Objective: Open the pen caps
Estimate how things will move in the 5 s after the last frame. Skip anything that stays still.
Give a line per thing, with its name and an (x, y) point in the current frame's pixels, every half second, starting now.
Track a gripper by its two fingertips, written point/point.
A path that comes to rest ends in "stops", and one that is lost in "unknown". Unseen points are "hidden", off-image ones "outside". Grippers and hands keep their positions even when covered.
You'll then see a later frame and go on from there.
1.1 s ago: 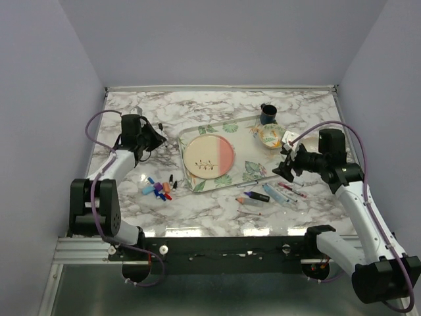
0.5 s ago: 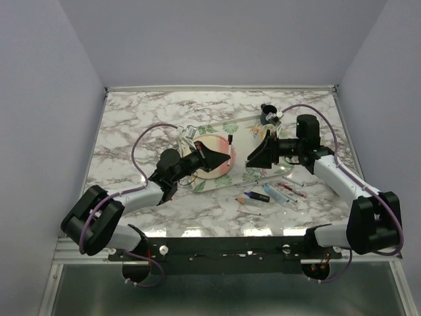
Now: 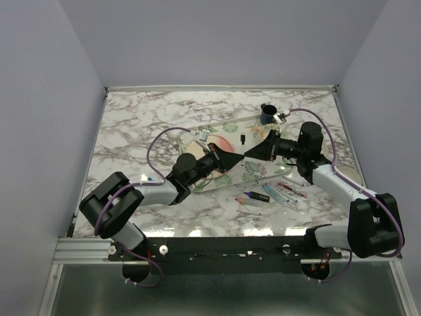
black pen cap: (243, 138) (246, 138) (252, 140) hidden hidden hidden hidden (184, 123) (162, 163) (157, 174) (156, 176)
thin white pen: (243, 153) (247, 153) (252, 155) (250, 160) (248, 165) (249, 167) (250, 167) (243, 161) hidden hidden hidden
robot's left gripper: (243, 155)/(243, 155) (248, 155)/(248, 155) (252, 158)/(252, 158) (246, 155)/(251, 156) (243, 146)/(247, 147) (247, 145)/(249, 145) (250, 147)/(251, 147) (185, 116)/(186, 116) (157, 156)/(158, 156) (152, 169)/(153, 168) (150, 174)/(154, 170)
robot's right gripper: (244, 154)/(245, 153) (244, 152)/(245, 152) (244, 153)/(245, 152) (244, 153)/(244, 153) (239, 164)/(239, 164) (239, 165)/(239, 165) (239, 166)/(239, 166) (235, 165)/(235, 165) (255, 177)/(255, 177) (275, 183)/(275, 183) (278, 183)/(278, 182)

